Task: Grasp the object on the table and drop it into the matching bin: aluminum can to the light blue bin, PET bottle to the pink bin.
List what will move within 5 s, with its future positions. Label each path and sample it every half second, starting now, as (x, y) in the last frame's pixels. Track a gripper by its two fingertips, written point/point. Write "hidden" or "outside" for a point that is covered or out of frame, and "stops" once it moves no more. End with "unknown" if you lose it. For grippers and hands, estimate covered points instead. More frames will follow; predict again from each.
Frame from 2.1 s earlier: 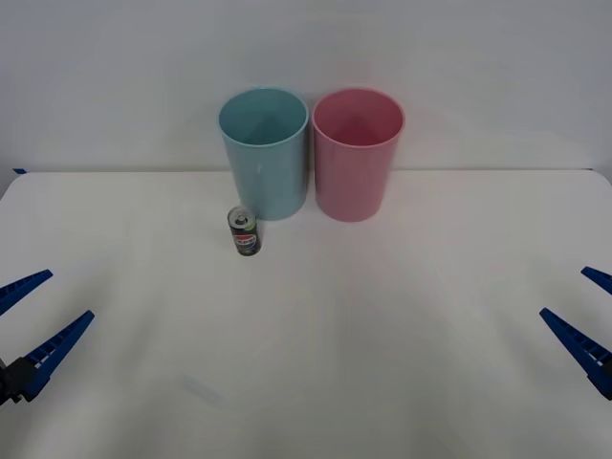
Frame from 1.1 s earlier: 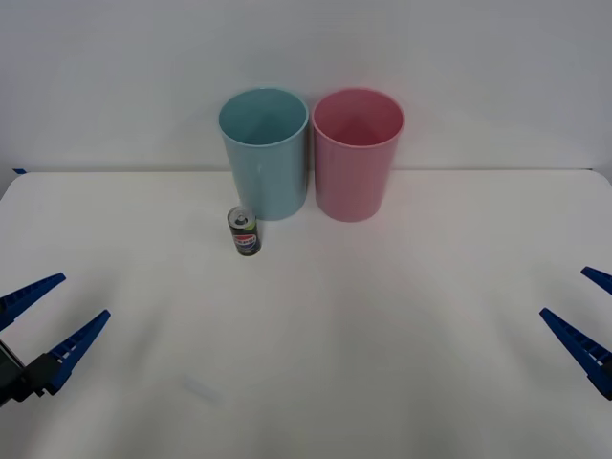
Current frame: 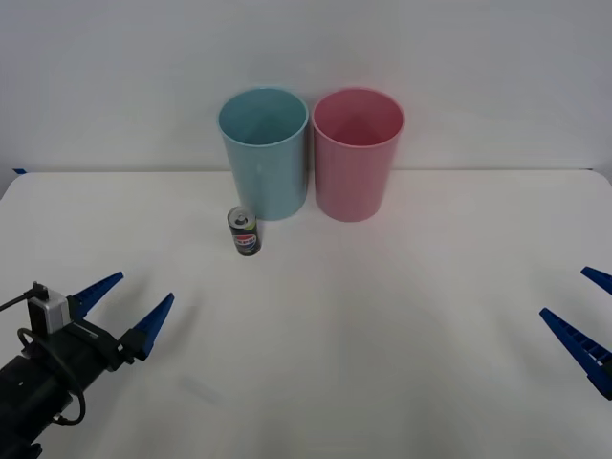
black Pepsi can: (244, 231) (244, 231) (244, 231) (244, 231) (244, 231) (244, 231) (244, 231) (235, 229) (221, 225) (207, 221) (178, 208)
robot's left gripper: (168, 296)/(121, 276) (211, 283)/(164, 267) (229, 269)/(185, 253) (249, 253)/(206, 237) (265, 241)/(222, 228) (272, 231)/(229, 218) (270, 230)/(231, 219) (253, 225)/(248, 223) (249, 223)/(246, 223) (220, 215)/(217, 214) (190, 201)/(187, 200)

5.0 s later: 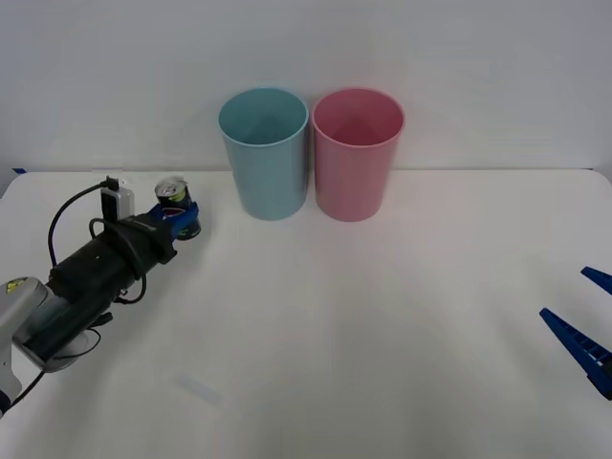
black Pepsi can: (178, 208) (140, 189) (119, 151) (132, 106) (162, 72) (206, 55) (246, 43) (251, 42) (252, 143) hidden hidden
robot's left gripper: (190, 201)/(187, 200) (154, 181)/(151, 179) (132, 142)/(129, 141) (147, 93)/(144, 92) (178, 64)/(176, 63) (224, 45)/(222, 44) (261, 35)/(258, 34) (269, 36)/(258, 33) (283, 37)/(238, 27) (256, 43)/(212, 34) (205, 66)/(163, 57)

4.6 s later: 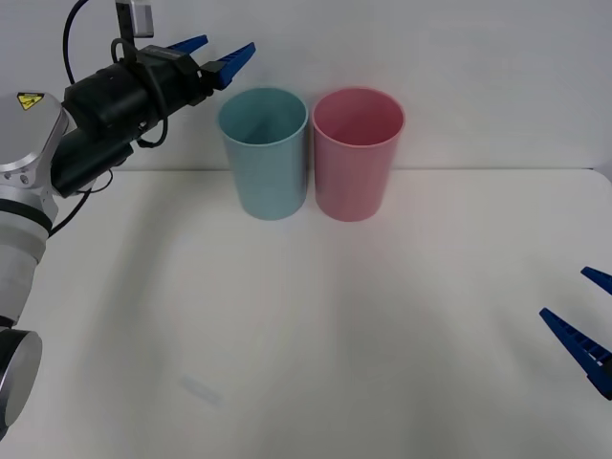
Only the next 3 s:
robot's left gripper: (249, 46)/(206, 38) (189, 74)/(147, 65) (117, 120)/(72, 104) (82, 193)/(42, 162) (59, 251)/(19, 210) (36, 279)/outside (28, 281)/outside

